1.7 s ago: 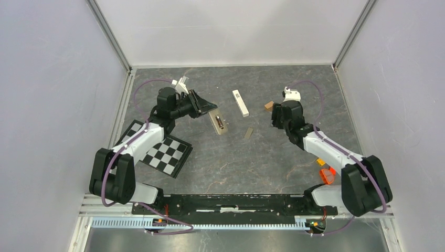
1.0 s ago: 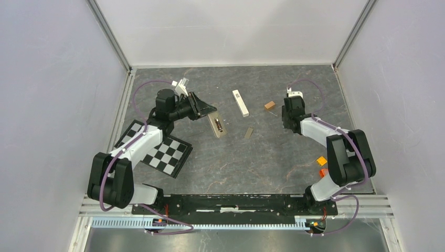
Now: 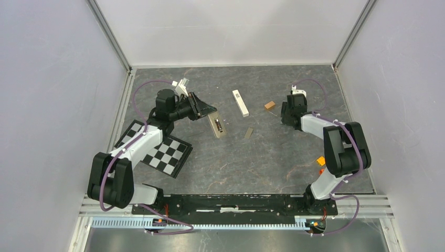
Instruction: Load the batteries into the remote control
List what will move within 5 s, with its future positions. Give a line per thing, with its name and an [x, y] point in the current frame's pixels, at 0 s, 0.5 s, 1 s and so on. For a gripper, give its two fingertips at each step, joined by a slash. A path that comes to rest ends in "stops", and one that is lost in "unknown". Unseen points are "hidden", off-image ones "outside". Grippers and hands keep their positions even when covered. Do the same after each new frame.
small dark battery: [283, 124] hidden hidden hidden hidden hidden hidden hidden hidden hidden [269, 138]
robot's right gripper: [285, 120]/[297, 121] [285, 119]/[299, 124] [285, 115]/[299, 121] [282, 114]/[295, 120] [282, 116]/[292, 120] [285, 117]/[288, 117] [276, 126]/[277, 127] [265, 138]/[270, 139] [262, 129]/[271, 129] [267, 136]/[270, 135] [271, 134]/[271, 134]

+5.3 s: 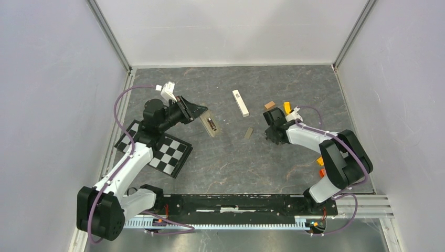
beige remote control: [210, 123] [208, 126] [207, 127] [207, 126] [206, 125] [206, 125] [206, 125] [210, 124] [222, 121] [233, 116] [232, 118]
small dark battery: [269, 138] [270, 138] [270, 138] hidden hidden hidden hidden hidden hidden hidden [273, 125]
robot's left gripper: [205, 109]/[207, 108] [204, 110]/[206, 109] [202, 110]/[205, 110] [204, 112]/[206, 111] [204, 113]/[206, 112] [202, 111]/[204, 110] [202, 111]/[204, 110] [205, 110]/[207, 109] [219, 106]/[221, 105] [229, 103]/[230, 102] [225, 107]/[226, 106]
robot's right gripper: [270, 135]/[271, 135] [269, 115]/[282, 119] [267, 127]/[274, 114] [269, 142]/[270, 130] [270, 137]/[270, 135] [270, 136]/[271, 134] [272, 135]/[272, 135] [263, 126]/[263, 126] [254, 108]/[254, 108] [243, 114]/[243, 114] [253, 119]/[259, 117]

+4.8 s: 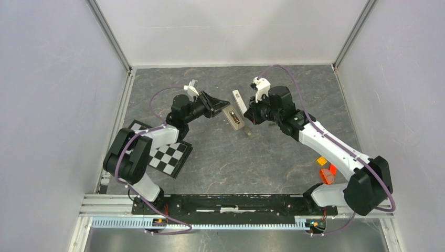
beige remote control: [234, 116] [228, 120] [226, 123] [224, 123] [222, 123] [222, 122] [221, 119] [221, 120] [224, 121] [231, 121] [234, 120]
robot's left gripper: [228, 104]/[229, 102] [223, 110]/[225, 108] [222, 110]/[224, 109] [219, 110]/[221, 109] [218, 111]/[220, 109] [218, 111]/[220, 109] [216, 107]/[218, 106] [216, 107]/[218, 105] [218, 109]/[220, 108] [228, 107]/[229, 106] [231, 107]/[233, 106]
robot's right gripper: [245, 114]/[245, 114] [274, 121]/[283, 120] [276, 127]/[285, 126] [273, 121]/[279, 116] [275, 128]/[278, 121] [276, 129]/[278, 122] [277, 125]/[277, 124] [277, 124]/[277, 124] [260, 120]/[260, 120] [241, 118]/[241, 118] [238, 122]/[238, 122]

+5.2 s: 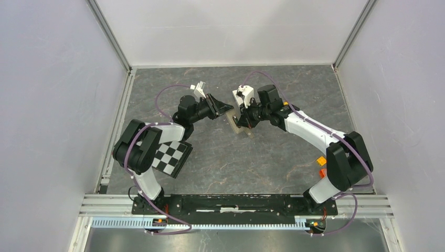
beige remote control: [234, 120] [234, 120] [234, 121] [232, 122] [228, 124] [227, 126] [228, 126] [235, 132] [245, 143] [248, 144] [249, 144]
robot's left gripper: [232, 108]/[233, 107] [232, 108]/[233, 107] [232, 108]/[233, 106] [229, 111]/[230, 109] [223, 113]/[225, 111] [223, 115]/[225, 113] [223, 115]/[225, 113] [233, 123]/[235, 121] [244, 132]/[246, 131] [248, 131]/[249, 129] [249, 132]/[250, 130]
robot's right gripper: [238, 123]/[238, 123] [238, 124]/[239, 123] [236, 124]/[239, 122] [238, 121]/[243, 118] [263, 149]/[272, 146] [270, 165]/[275, 162] [273, 168]/[274, 167] [273, 166]/[273, 166] [261, 155]/[261, 155] [254, 150]/[254, 150] [252, 147]/[252, 147]

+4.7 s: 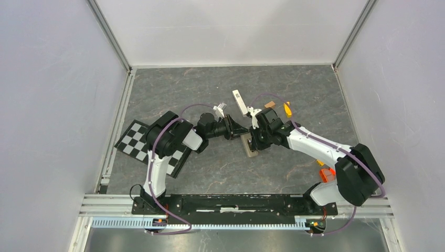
beige remote control: [249, 144] [250, 143] [250, 141] [248, 124] [244, 112] [241, 104] [241, 104] [240, 104] [240, 108] stops
small dark battery: hidden hidden [252, 143] hidden hidden [243, 105] [243, 105] [242, 105] [242, 108] stops
robot's left gripper: [248, 132]/[250, 131] [249, 133]/[250, 131] [248, 130]/[249, 128] [245, 110]/[244, 107] [238, 97]/[237, 94] [237, 95]/[235, 92] [237, 95]/[235, 93] [234, 94]/[233, 92] [237, 97]/[235, 95] stops
robot's right gripper: [253, 148]/[253, 148] [250, 147]/[253, 146] [244, 136]/[255, 132] [244, 115]/[256, 115] [248, 106]/[257, 109] [246, 105]/[252, 108] [245, 107]/[249, 109] [243, 106]/[246, 108] [240, 107]/[249, 111] [244, 108]/[249, 111] [242, 110]/[245, 112]

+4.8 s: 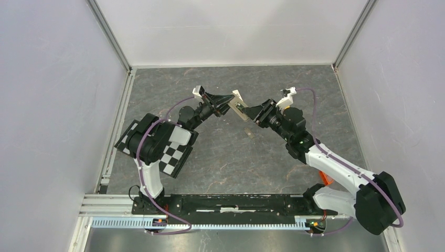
beige remote control: [240, 109] [240, 109] [240, 110] [241, 110] [240, 110] [240, 110] [240, 110] [241, 114] [242, 118] [240, 119] [238, 119]
small dark battery: [242, 109] [242, 109] [242, 110] [243, 110] [243, 110] [242, 110] [242, 110] [243, 114] [243, 118] stops
robot's right gripper: [243, 109]/[246, 111] [240, 110]/[245, 112] [243, 108]/[251, 112] [243, 110]/[249, 113] [242, 111]/[246, 113] [242, 110]/[244, 112] [241, 111]/[243, 113] [238, 115]/[243, 118] [243, 115]/[250, 117] [242, 121]/[245, 121] [239, 121]/[242, 121]

